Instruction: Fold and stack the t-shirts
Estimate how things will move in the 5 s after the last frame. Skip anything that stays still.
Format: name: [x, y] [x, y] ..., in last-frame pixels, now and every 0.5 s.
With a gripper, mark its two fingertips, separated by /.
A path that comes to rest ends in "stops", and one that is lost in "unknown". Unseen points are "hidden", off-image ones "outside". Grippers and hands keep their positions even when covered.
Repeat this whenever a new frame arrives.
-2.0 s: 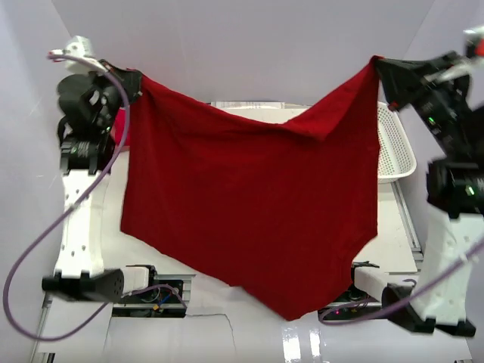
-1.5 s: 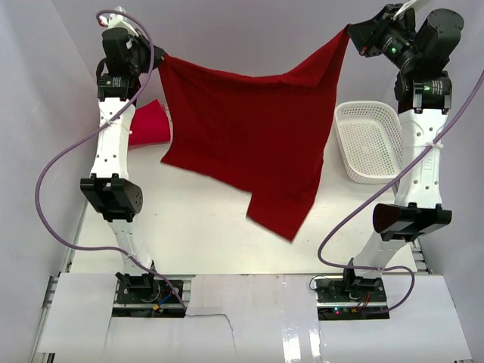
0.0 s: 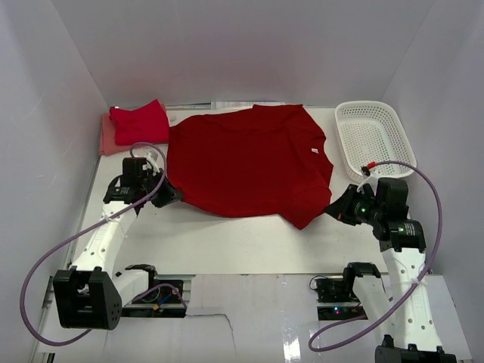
dark red t-shirt: [250, 163] [251, 167] [253, 169] [253, 169] [251, 164] [251, 160] [250, 157] [248, 155] stops
robot's left gripper: [182, 196]/[182, 196] [175, 217]/[175, 217] [169, 216]/[169, 216] [168, 207]/[168, 207] [171, 196]/[171, 196] [169, 174]/[169, 174] [169, 178]/[169, 178] [168, 178]/[168, 178] [167, 179]/[167, 179] [167, 180]/[167, 180] [167, 173]/[167, 173]
robot's right gripper: [325, 207]/[326, 207] [329, 225]/[330, 226] [340, 218]/[341, 219] [336, 206]/[336, 206] [330, 173]/[330, 173] [321, 151]/[322, 151] [311, 140]/[311, 140] [307, 124]/[308, 124] [304, 128]/[305, 128] [308, 125]/[308, 125] [307, 120]/[308, 120]

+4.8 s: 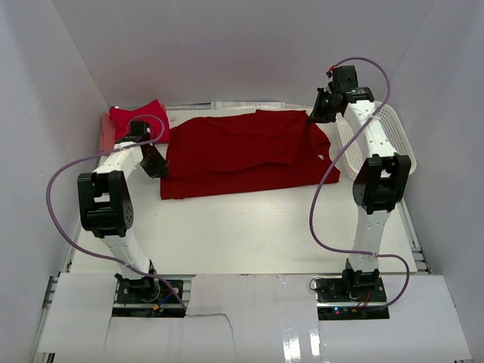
dark red t-shirt: [248, 154] [248, 154] [248, 154] [248, 154] [249, 160] [249, 177] [246, 185] stops
robot's left gripper: [167, 176]/[167, 176] [158, 181]/[176, 167] [165, 174]/[188, 163] [176, 184]/[199, 178] [179, 190]/[202, 186] [176, 210]/[201, 207] [164, 217]/[189, 214] [179, 192]/[205, 187] [181, 192]/[206, 188] stops
robot's right gripper: [309, 119]/[310, 120] [297, 119]/[317, 125] [309, 160]/[331, 165] [314, 174]/[332, 177] [320, 179]/[325, 179] [322, 207]/[335, 206] [326, 206]/[345, 205] [286, 197]/[301, 196] [276, 204]/[288, 204] [279, 199]/[282, 199] [254, 173]/[272, 171]

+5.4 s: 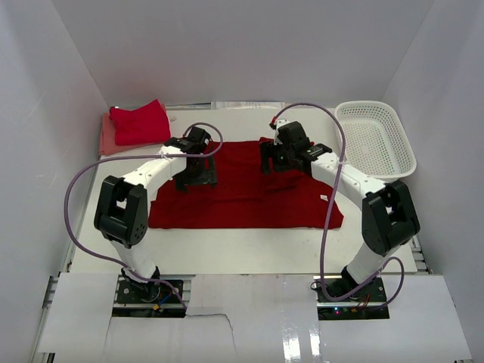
robot's left gripper: [187, 191]/[212, 188] [231, 194]/[254, 190] [241, 203]/[264, 198] [242, 206]/[266, 201] [242, 208]/[265, 204] [200, 148]/[223, 140] [179, 155]/[200, 148] [175, 157]/[197, 150] [177, 157]/[198, 151] [193, 160]/[215, 156] [242, 170]/[265, 166]
robot's right gripper: [262, 169]/[280, 164] [269, 178]/[284, 175] [271, 177]/[271, 177] [262, 163]/[263, 162] [256, 164]/[270, 160] [283, 120]/[299, 119] [302, 136]/[317, 139] [304, 142]/[309, 144] [301, 145]/[301, 145] [293, 150]/[294, 150] [287, 165]/[301, 165]

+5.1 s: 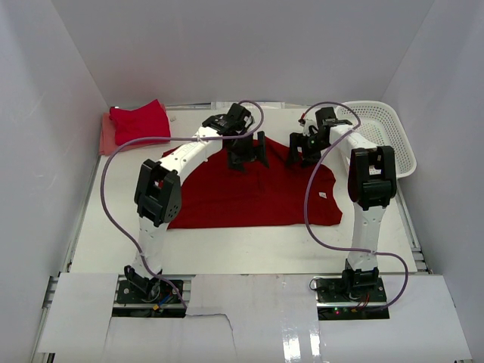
dark red t-shirt: [245, 185] [245, 185] [245, 185] [244, 184] [241, 182] [238, 186] [236, 188] [236, 190] stops
robot's left gripper: [245, 171]/[268, 166] [270, 187]/[293, 185] [266, 187]/[289, 186] [264, 185]/[287, 184] [260, 185]/[283, 186] [258, 191]/[281, 194] [257, 194]/[280, 199] [255, 197]/[279, 202] [256, 202]/[279, 207] stops
robot's right gripper: [287, 165]/[302, 165] [292, 146]/[307, 150] [295, 145]/[299, 147] [291, 145]/[296, 148] [292, 150]/[293, 151] [286, 143]/[296, 149] [286, 156]/[296, 159] [288, 156]/[293, 157] [286, 150]/[294, 152] [300, 169]/[309, 174] [294, 166]/[301, 173]

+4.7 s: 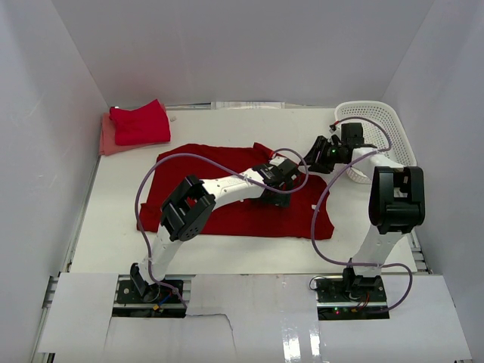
dark red t-shirt: [235, 194] [235, 194] [235, 194] [236, 193] [238, 193] [238, 192] [238, 193] [239, 196] [242, 204] [243, 208] [243, 208]
robot's left gripper: [256, 202]/[280, 207] [256, 202]/[280, 208] [256, 202]/[279, 208] [256, 203]/[279, 209] [255, 204]/[279, 210] [255, 204]/[279, 210] [255, 204]/[279, 210] [255, 205]/[279, 211] [259, 221]/[283, 230] stops
robot's right gripper: [300, 163]/[308, 169] [294, 163]/[300, 170] [294, 163]/[297, 168] [295, 157]/[297, 159] [293, 138]/[294, 140] [291, 121]/[291, 121] [292, 131]/[298, 134] [298, 135]/[309, 138] [296, 130]/[305, 134] [299, 142]/[310, 146] [301, 147]/[312, 151]

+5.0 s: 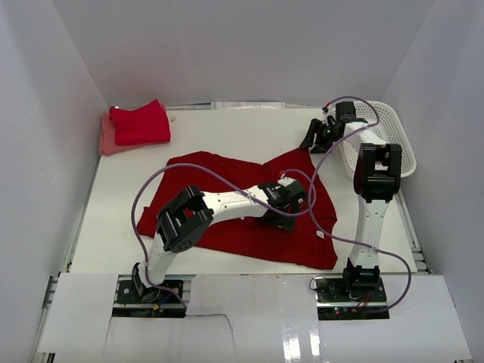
robot's left gripper: [259, 222]/[283, 231] [259, 222]/[283, 231] [259, 222]/[283, 231] [259, 222]/[283, 231] [259, 222]/[283, 231] [252, 211]/[276, 214] [181, 170]/[203, 161] [153, 167]/[171, 151] [150, 170]/[162, 154] [158, 162]/[166, 147] [170, 159]/[176, 144]
robot's right gripper: [301, 147]/[312, 151] [302, 147]/[308, 150] [300, 143]/[304, 146] [301, 141]/[301, 141] [302, 140]/[302, 140] [307, 142]/[308, 142] [308, 143]/[308, 143] [306, 144]/[307, 144] [305, 144]/[306, 144] stops

